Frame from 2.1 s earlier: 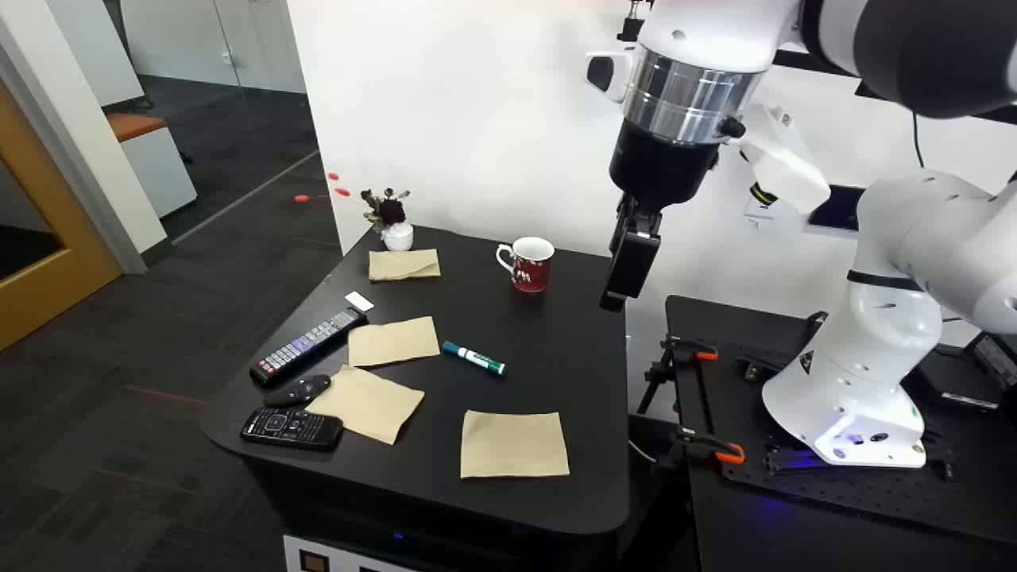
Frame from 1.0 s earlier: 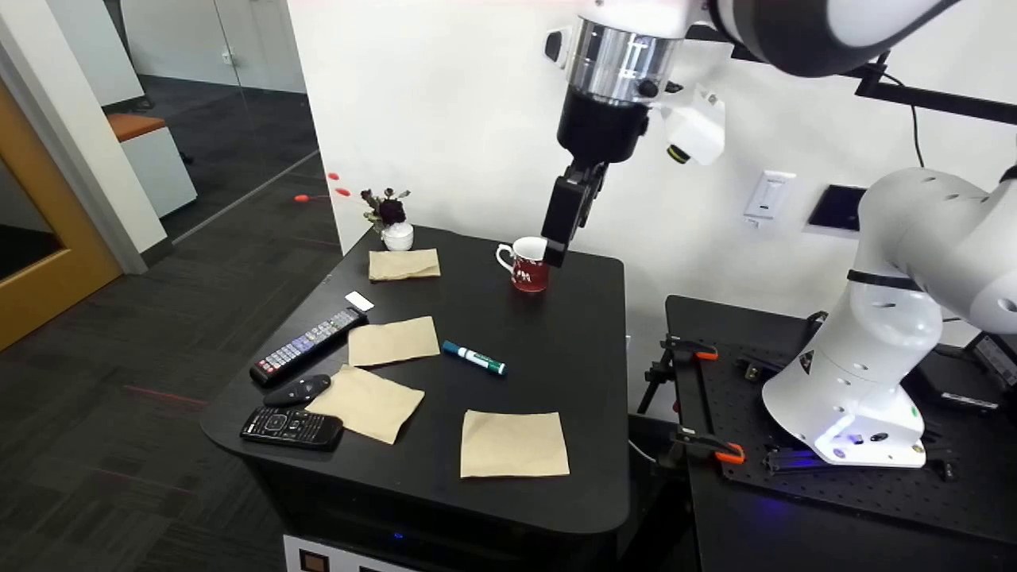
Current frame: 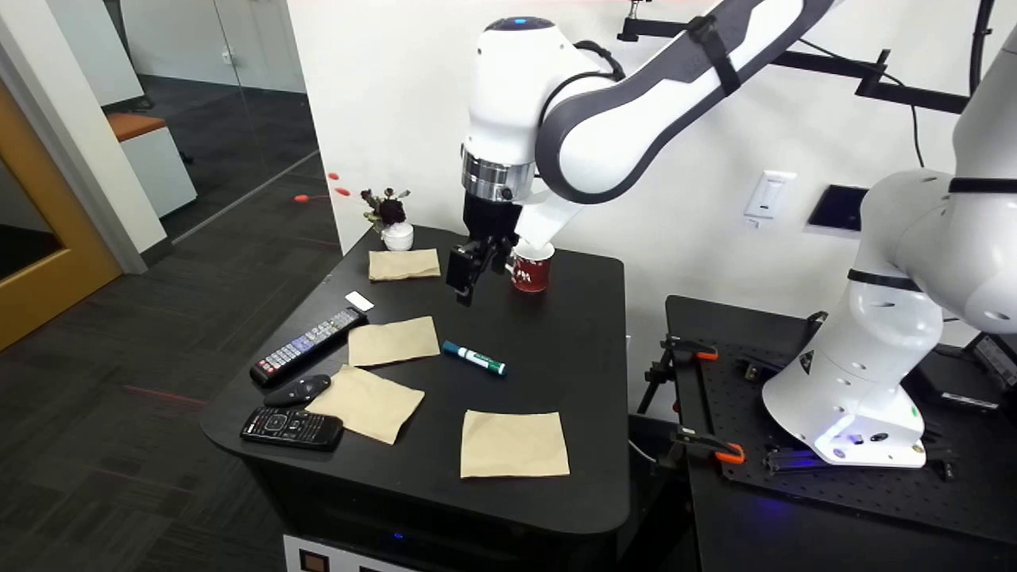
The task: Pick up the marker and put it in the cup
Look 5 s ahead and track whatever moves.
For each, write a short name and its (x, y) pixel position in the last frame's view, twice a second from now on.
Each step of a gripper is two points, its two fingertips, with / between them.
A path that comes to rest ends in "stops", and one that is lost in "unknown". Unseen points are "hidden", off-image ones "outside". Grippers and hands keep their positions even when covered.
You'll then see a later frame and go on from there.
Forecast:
green and white marker: (474, 357) (474, 357) (474, 357) (474, 357) (474, 357) (474, 357) (474, 357) (473, 356) (470, 339) (466, 322) (485, 285)
gripper: (495, 272)/(465, 301) (487, 283)/(457, 309) (485, 293)/(455, 319) (487, 309)/(457, 335) (483, 317)/(454, 345) (485, 326)/(456, 353) (486, 333)/(458, 361) (482, 342)/(464, 360) (474, 348)/(468, 354) (468, 323)/(461, 328) (484, 279)/(477, 284)

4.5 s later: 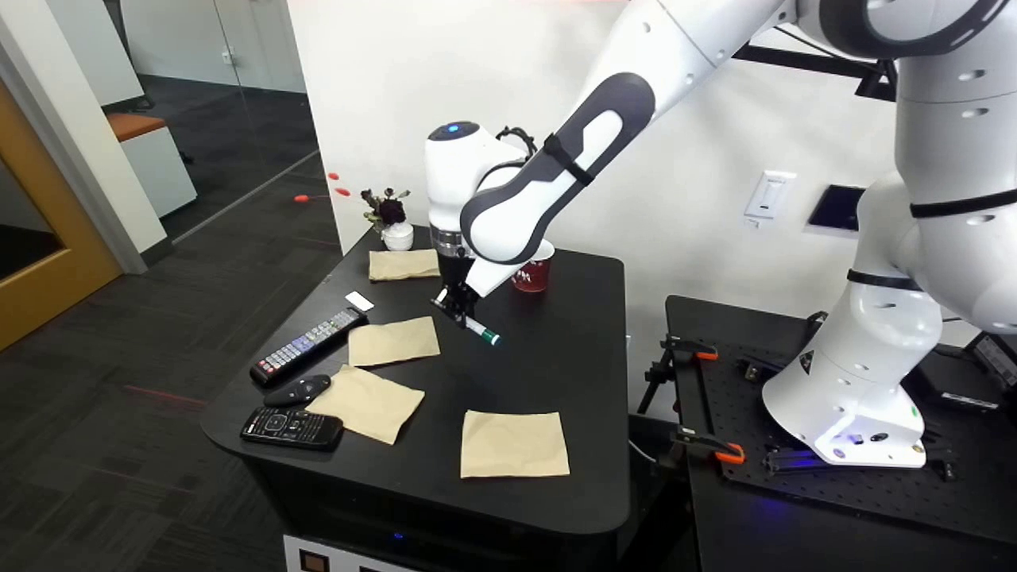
green and white marker: (466, 321) (486, 282) (507, 243) (512, 218) (515, 195) (532, 187) (532, 202) (529, 235) hidden hidden hidden
gripper: (468, 320)/(462, 325) (485, 276)/(478, 281) (504, 236)/(496, 240) (511, 211)/(502, 214) (516, 184)/(507, 186) (537, 174)/(527, 174) (551, 184)/(542, 183) (545, 202)/(536, 200) (539, 207)/(531, 206) (537, 217)/(529, 216) (543, 221)/(519, 219)

